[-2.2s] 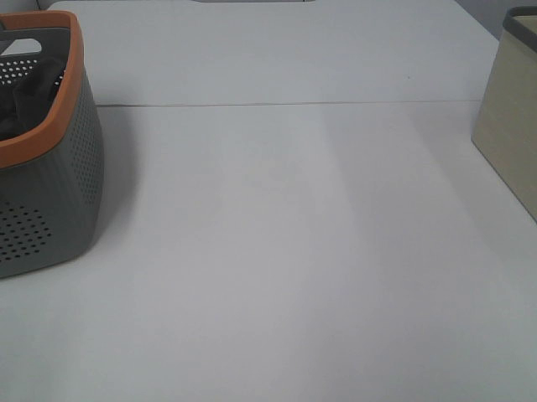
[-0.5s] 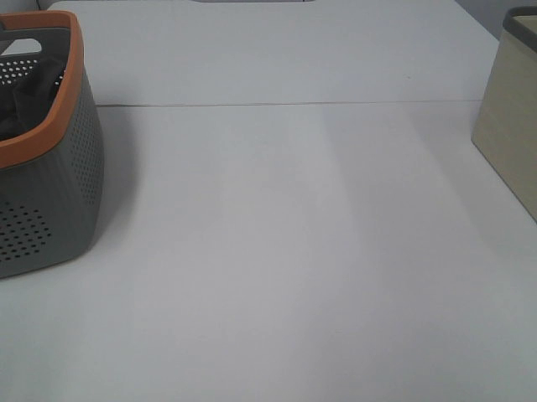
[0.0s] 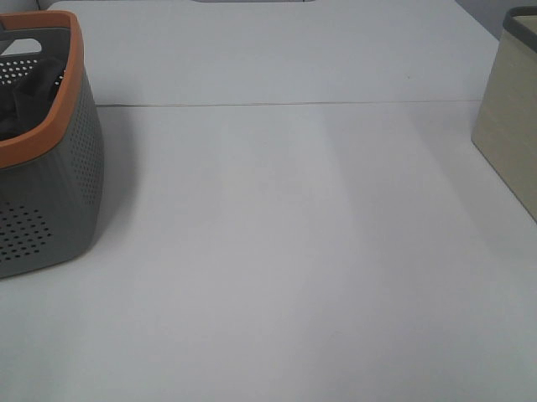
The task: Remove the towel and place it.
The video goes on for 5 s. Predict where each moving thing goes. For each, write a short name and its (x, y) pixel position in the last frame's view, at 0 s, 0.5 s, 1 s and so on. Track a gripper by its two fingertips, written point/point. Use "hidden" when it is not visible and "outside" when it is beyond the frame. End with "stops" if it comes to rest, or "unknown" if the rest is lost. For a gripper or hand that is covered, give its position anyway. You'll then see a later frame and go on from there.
left gripper: outside outside outside outside outside outside outside outside (2, 134)/(32, 124) (4, 137)/(28, 129) (6, 140)/(25, 134)

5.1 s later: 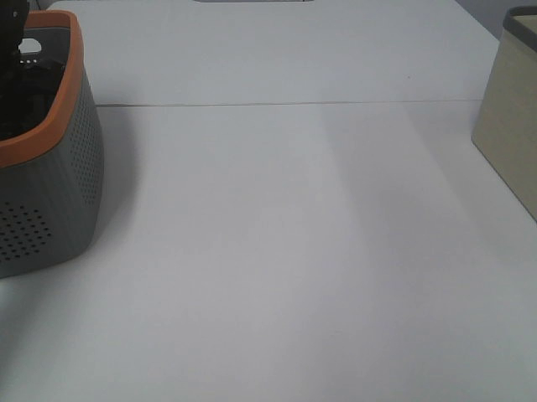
dark navy towel: (23, 100) (23, 100) (23, 100) (23, 97) (22, 92) (20, 86) (19, 86) (20, 78) (31, 57) (112, 41) (234, 35)
left gripper: (7, 141)/(23, 136) (5, 127)/(15, 124) (0, 85)/(5, 84) outside outside outside outside outside outside outside outside

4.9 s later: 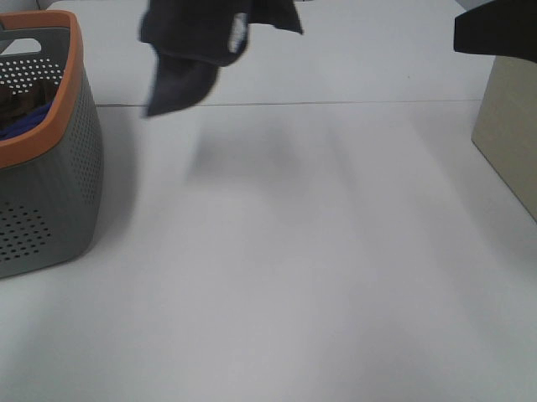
dark navy towel: (206, 32) (310, 44) (235, 42) (315, 44) (265, 52) (284, 51) (272, 53) (275, 50) (279, 53) (270, 55) (269, 58)
right gripper: (456, 22)/(456, 49) (451, 22)/(451, 49) (433, 22)/(433, 49) (368, 45)/(366, 68) (294, 66)/(280, 90) (250, 62)/(233, 89) (259, 66)/(239, 100) (264, 59)/(246, 95) (263, 55)/(253, 78) (257, 55)/(252, 70) (241, 67)/(236, 82)

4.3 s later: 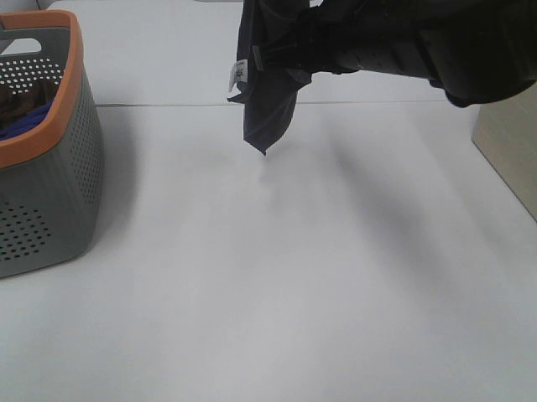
dark navy towel: (271, 54) (269, 57) (267, 61) (271, 65) (295, 72) (325, 68) (339, 54) (312, 46) (320, 64) (341, 112) (344, 132)
left gripper: outside outside outside outside outside outside outside outside (250, 35)/(257, 33) (249, 93)/(256, 92) (245, 131)/(252, 130)
right gripper: (262, 50)/(258, 65) (246, 63)/(242, 78) (231, 76)/(226, 91) (240, 88)/(236, 103) (349, 99)/(350, 109) (410, 80)/(414, 89) outside outside (404, 44)/(410, 48) (439, 93)/(446, 95) (451, 119)/(458, 121)

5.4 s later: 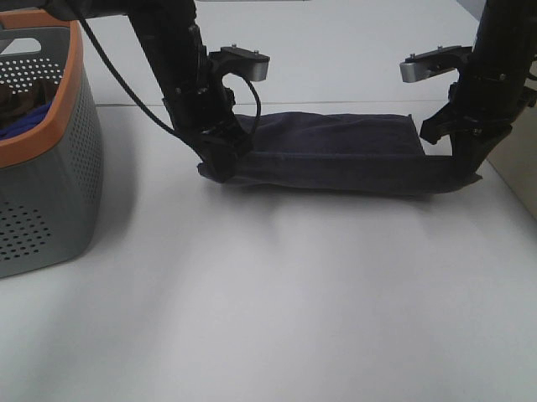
dark navy towel: (336, 156) (336, 181) (334, 195) (329, 208) stops
left gripper: (218, 180)/(225, 180) (213, 229)/(219, 230) (205, 248)/(212, 249) (192, 242)/(219, 261) (186, 215)/(229, 241) (170, 132)/(232, 156) (116, 38)/(177, 53) (0, 15)/(7, 18) outside outside outside
right gripper: (461, 175)/(467, 176) (474, 231)/(481, 231) (476, 253)/(484, 253) (467, 263)/(508, 252) (457, 233)/(519, 224) (451, 158)/(524, 153) outside outside outside outside outside

